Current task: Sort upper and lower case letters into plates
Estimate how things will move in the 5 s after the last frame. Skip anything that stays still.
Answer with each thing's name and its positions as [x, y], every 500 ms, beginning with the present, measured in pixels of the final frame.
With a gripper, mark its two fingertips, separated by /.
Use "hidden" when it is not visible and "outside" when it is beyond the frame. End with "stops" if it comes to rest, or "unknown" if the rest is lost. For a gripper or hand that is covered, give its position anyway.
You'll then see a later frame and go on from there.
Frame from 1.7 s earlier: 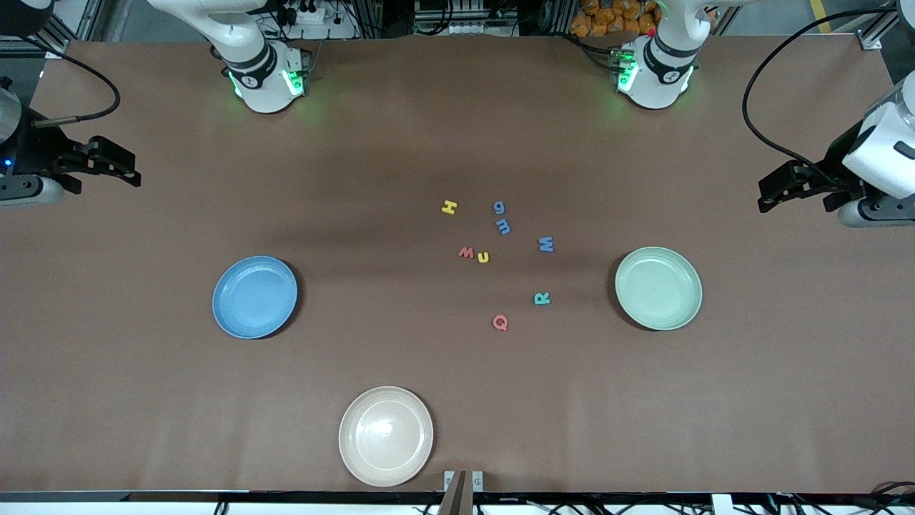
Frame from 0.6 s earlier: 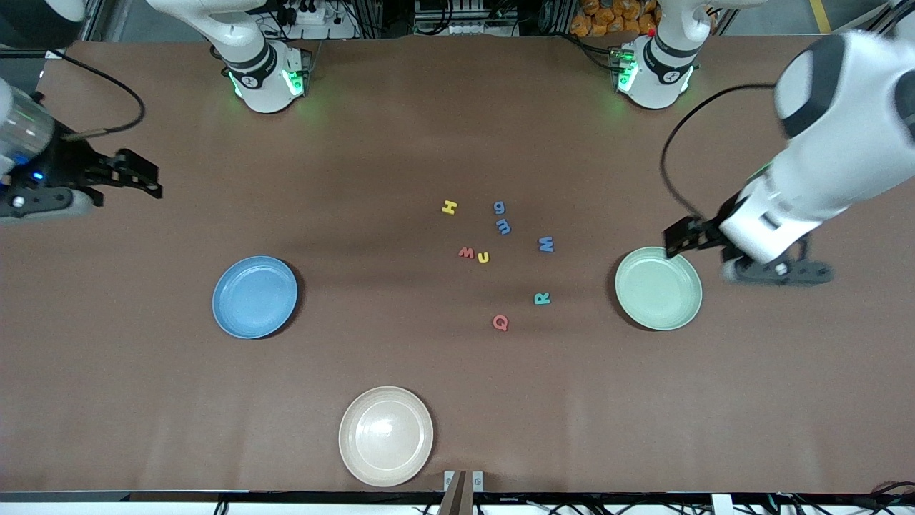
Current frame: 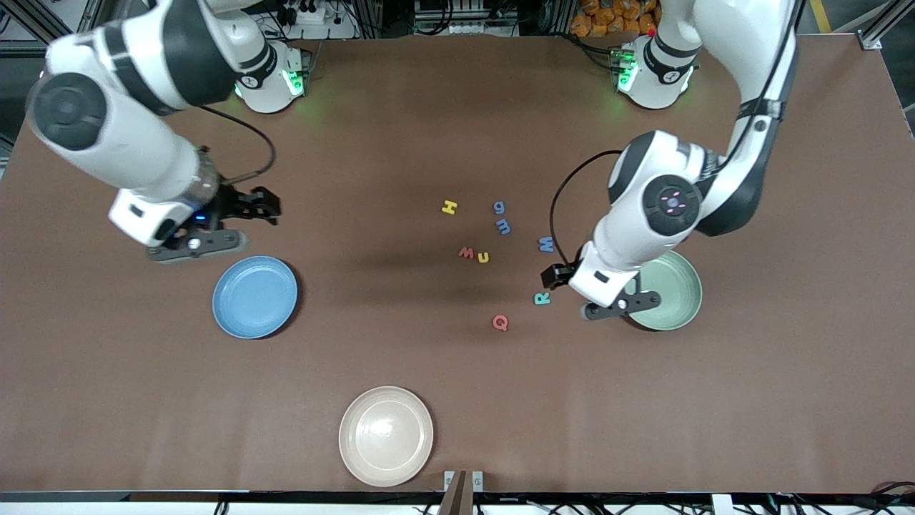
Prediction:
robot's left gripper: [551, 286]/[594, 278] [530, 275]/[567, 265] [526, 254]/[562, 245] [530, 254]/[566, 245] [530, 253]/[561, 245] [530, 250]/[553, 242] [531, 247]/[555, 241] [538, 246]/[553, 243] [542, 249]/[555, 246] [590, 267]/[604, 265] [644, 275]/[659, 275]
robot's right gripper: [227, 229]/[275, 220] [284, 238]/[329, 230] [350, 243]/[388, 225] [395, 257]/[419, 232] [437, 248]/[453, 225] [456, 258]/[468, 237] [461, 264]/[471, 244] [461, 264]/[470, 245] [461, 263]/[466, 254] [391, 269]/[398, 260] [250, 263]/[261, 256]

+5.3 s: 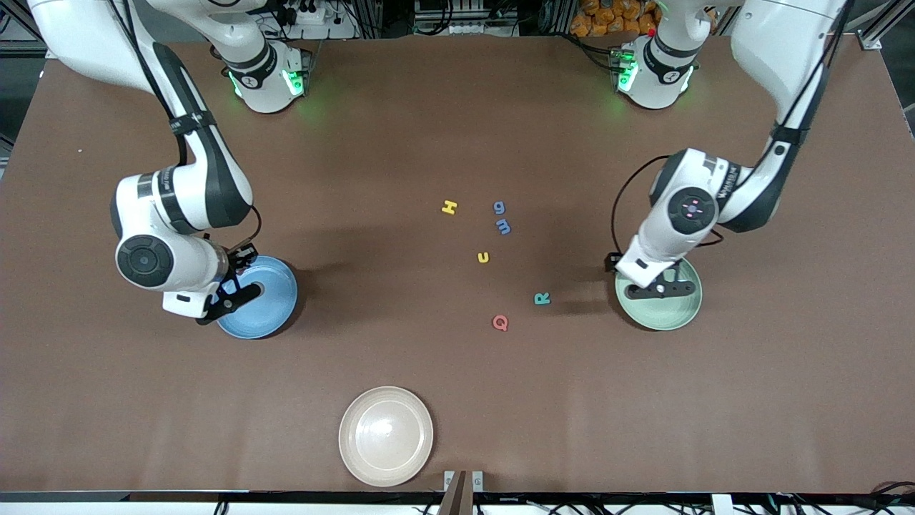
robot's left gripper: [618, 272]/[651, 270] [541, 264]/[578, 252] [492, 249]/[523, 229] [490, 247]/[517, 225] [477, 259]/[508, 240] [513, 313]/[543, 291] [544, 329]/[567, 302] [530, 330]/[553, 303] [527, 326]/[549, 299] [526, 320]/[548, 293] [530, 318]/[550, 294]
robot's right gripper: [233, 269]/[244, 263] [231, 281]/[250, 271] [181, 286]/[225, 268] [123, 255]/[176, 238] [87, 225]/[145, 214] [109, 229]/[165, 219] [125, 236]/[180, 229] [143, 244]/[196, 240] [149, 246]/[201, 242] stops

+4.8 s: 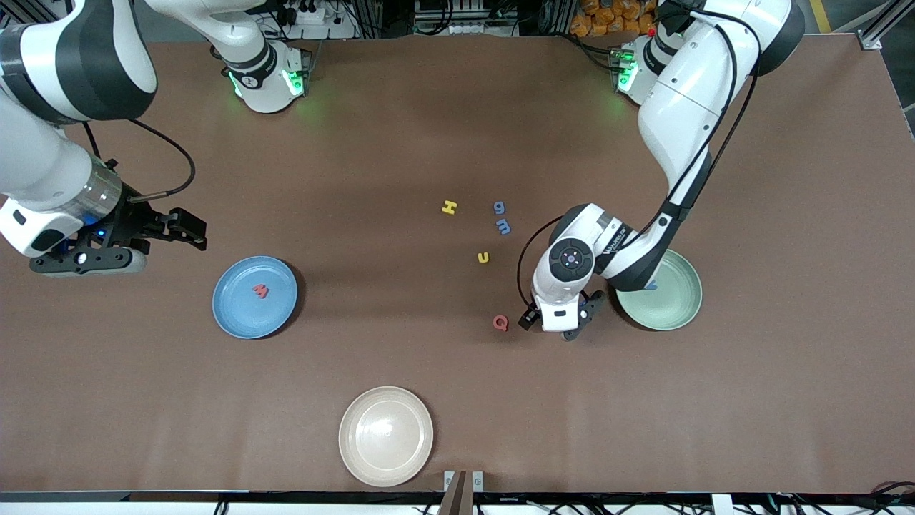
robot's left gripper: [529, 320]/[551, 293] [531, 317]/[548, 295] [531, 314]/[543, 298] [528, 311]/[538, 298] [530, 314]/[540, 301] [560, 316]/[572, 304] [632, 306]/[646, 298] [629, 302]/[651, 291] [623, 314]/[657, 296] [632, 325]/[665, 305] [633, 333]/[666, 312]
robot's right gripper: [150, 249]/[202, 245] [151, 250]/[204, 246] [152, 251]/[204, 247] [188, 260]/[239, 255] [243, 266]/[292, 263] [292, 264]/[339, 265] [387, 257]/[429, 259] [451, 254]/[485, 251] [467, 257]/[491, 251] [471, 261]/[492, 256] [466, 273]/[477, 271]

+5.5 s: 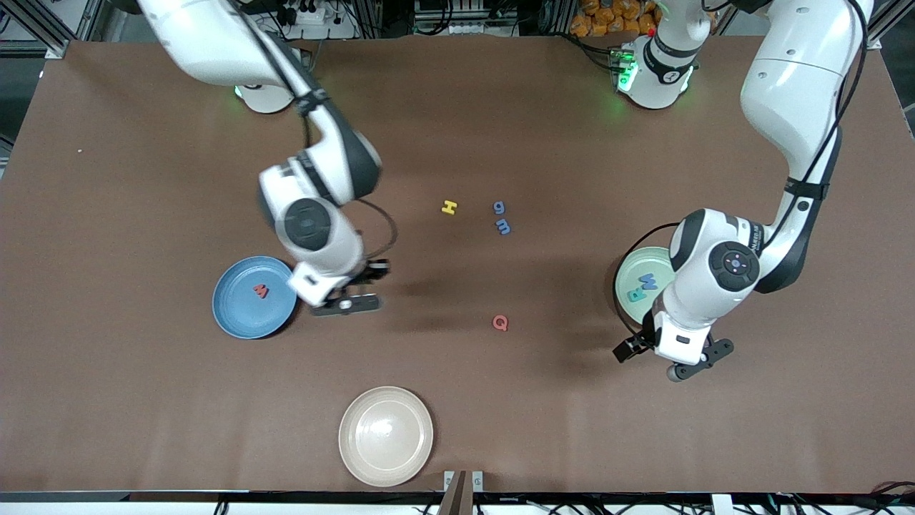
robot's left gripper: [622, 359]/[655, 341] [578, 379]/[618, 373] [506, 359]/[548, 363] [490, 335]/[528, 340] [489, 336]/[526, 340] [485, 334]/[522, 334] [485, 328]/[520, 327] [489, 329]/[516, 328] [494, 330]/[511, 329] [499, 330]/[512, 330] [529, 335]/[543, 333]
robot's right gripper: [357, 281]/[369, 280] [267, 273]/[279, 273] [233, 272]/[245, 272] [215, 276]/[247, 277] [172, 272]/[218, 274] [136, 254]/[188, 254] [116, 244]/[173, 242] [111, 243]/[169, 241] [109, 237]/[168, 235] [149, 225]/[205, 219] [261, 188]/[315, 177]

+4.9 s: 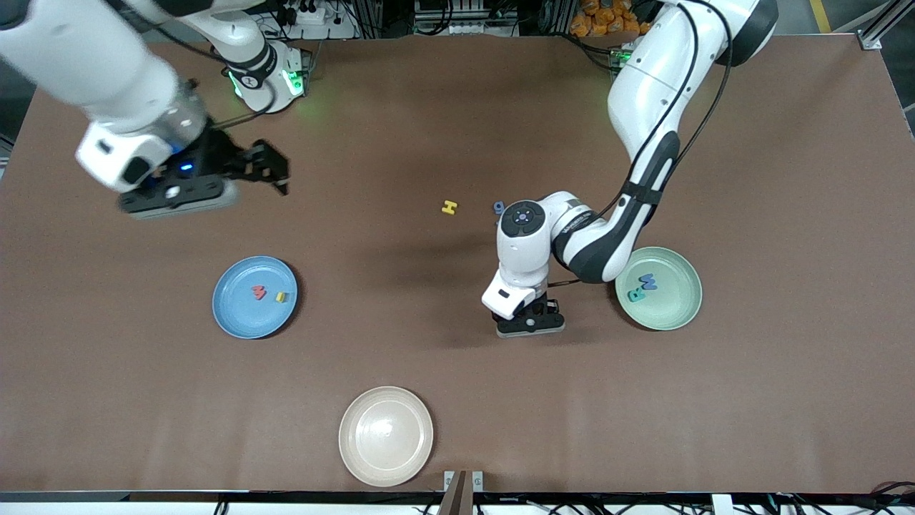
robot's left gripper: [517, 333]/[531, 331] [588, 340]/[603, 339] [668, 317]/[683, 314] [674, 306]/[691, 303] [664, 307]/[702, 299] [666, 311]/[704, 302] [667, 313]/[705, 304] [660, 313]/[697, 305] [661, 311]/[700, 302] [649, 312]/[689, 305] [616, 312]/[659, 309]
robot's right gripper: [227, 201]/[282, 191] [339, 173]/[389, 161] [425, 163]/[468, 157] [462, 184]/[493, 184] [487, 200]/[514, 200] [489, 207]/[514, 207] [492, 209]/[516, 208] [493, 211]/[512, 210] [492, 220]/[502, 219] [452, 233]/[463, 234] [311, 249]/[324, 249]

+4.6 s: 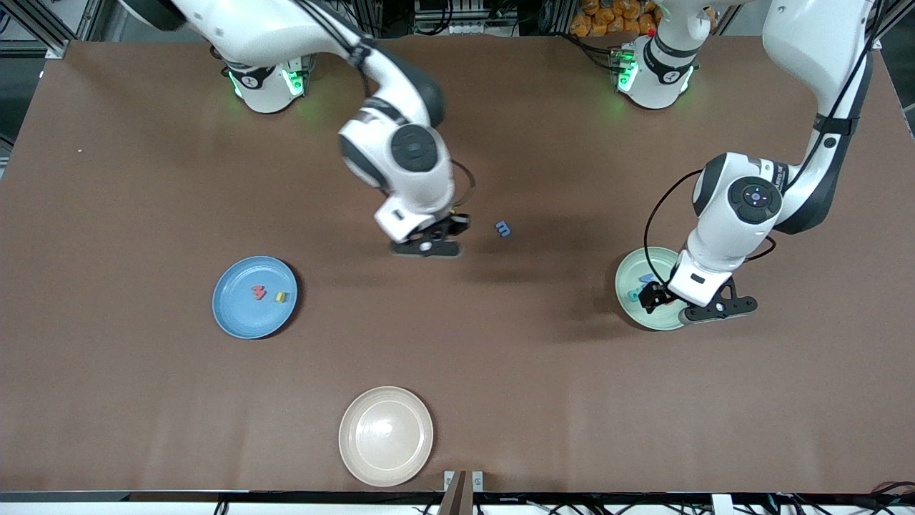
robot's left gripper: [649, 311]/[690, 304] [600, 312]/[644, 310] [505, 302]/[549, 298] [461, 270]/[500, 266] [438, 243]/[475, 241] [415, 209]/[452, 208] [430, 193]/[465, 194] [435, 193]/[469, 194] [435, 196]/[468, 199] [438, 198]/[457, 200] [440, 199]/[454, 201]
robot's right gripper: [431, 236]/[443, 237] [289, 253]/[302, 254] [226, 272]/[240, 272] [192, 268]/[234, 270] [133, 251]/[185, 252] [112, 232]/[167, 235] [107, 222]/[159, 225] [111, 229]/[161, 231] [102, 229]/[154, 230] [95, 218]/[148, 219] [83, 212]/[137, 213]

